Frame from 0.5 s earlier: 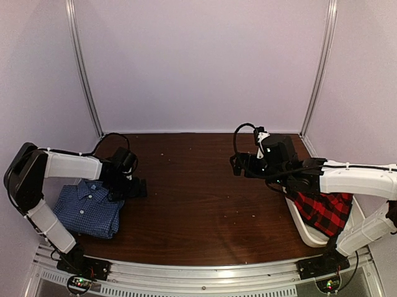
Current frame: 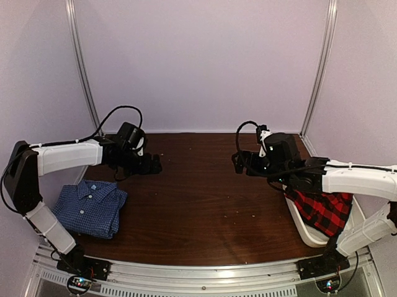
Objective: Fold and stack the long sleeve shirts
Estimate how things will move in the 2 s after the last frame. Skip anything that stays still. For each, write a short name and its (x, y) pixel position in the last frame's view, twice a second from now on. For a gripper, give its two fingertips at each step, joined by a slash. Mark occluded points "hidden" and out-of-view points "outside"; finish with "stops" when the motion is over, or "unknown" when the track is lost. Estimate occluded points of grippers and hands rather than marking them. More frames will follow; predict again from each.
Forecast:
robot's left gripper: (140, 171)/(161, 169) (156, 161)/(178, 161) (158, 147)/(180, 147) (153, 143)/(174, 142) (150, 144)/(172, 144)
robot's right gripper: (233, 157)/(257, 159) (240, 153)/(264, 156) (260, 143)/(283, 148) (278, 138)/(300, 144) (276, 138)/(298, 144)

